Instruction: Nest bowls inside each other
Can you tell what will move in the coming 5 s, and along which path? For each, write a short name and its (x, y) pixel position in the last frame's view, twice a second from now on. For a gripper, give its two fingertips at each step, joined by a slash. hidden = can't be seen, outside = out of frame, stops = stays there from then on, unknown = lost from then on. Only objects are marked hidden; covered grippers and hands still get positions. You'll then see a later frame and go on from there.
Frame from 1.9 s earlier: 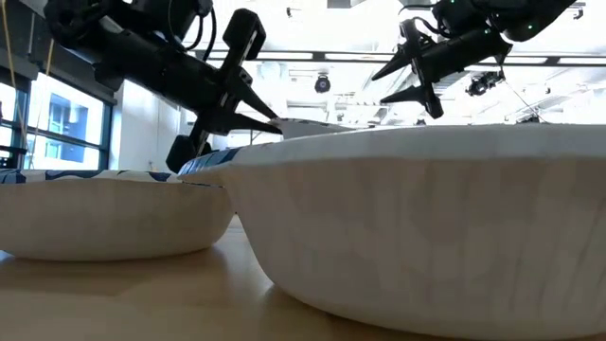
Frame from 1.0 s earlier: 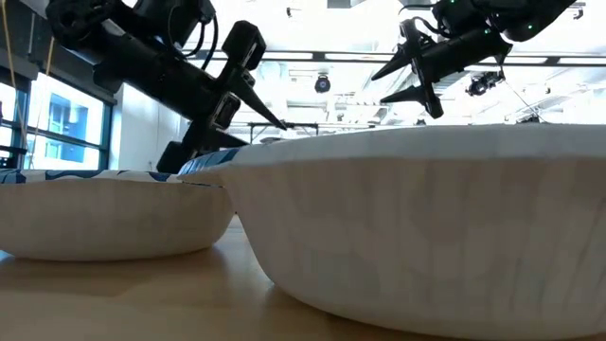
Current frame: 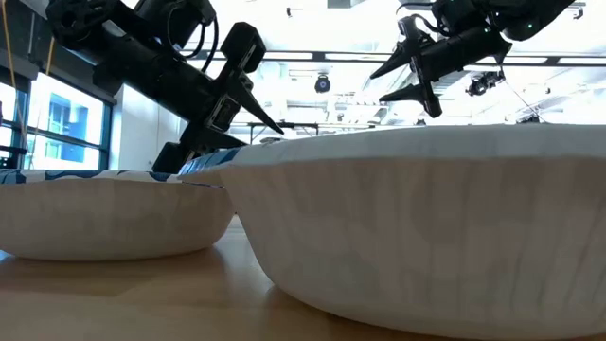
paper bowl with blue pattern: (473, 231) (473, 231) (473, 231) (467, 224) (439, 196) stops
left gripper: (284, 134)/(258, 148) (278, 134)/(271, 143) (286, 130)/(281, 137) (296, 141)/(287, 143) (322, 142)/(315, 147) (322, 141)/(314, 145) (306, 135)/(299, 140) (291, 132)/(283, 137) stops

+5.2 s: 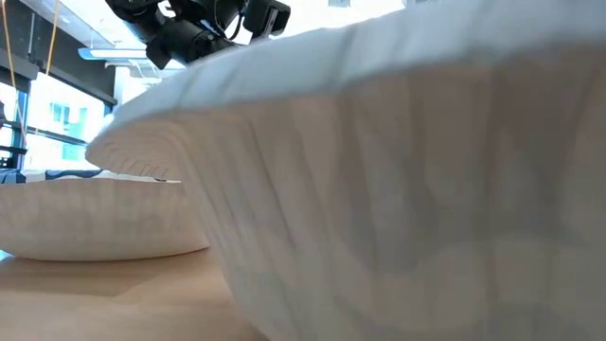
paper bowl with blue pattern: (436, 193) (436, 193) (431, 189) (413, 177) (387, 170) stops

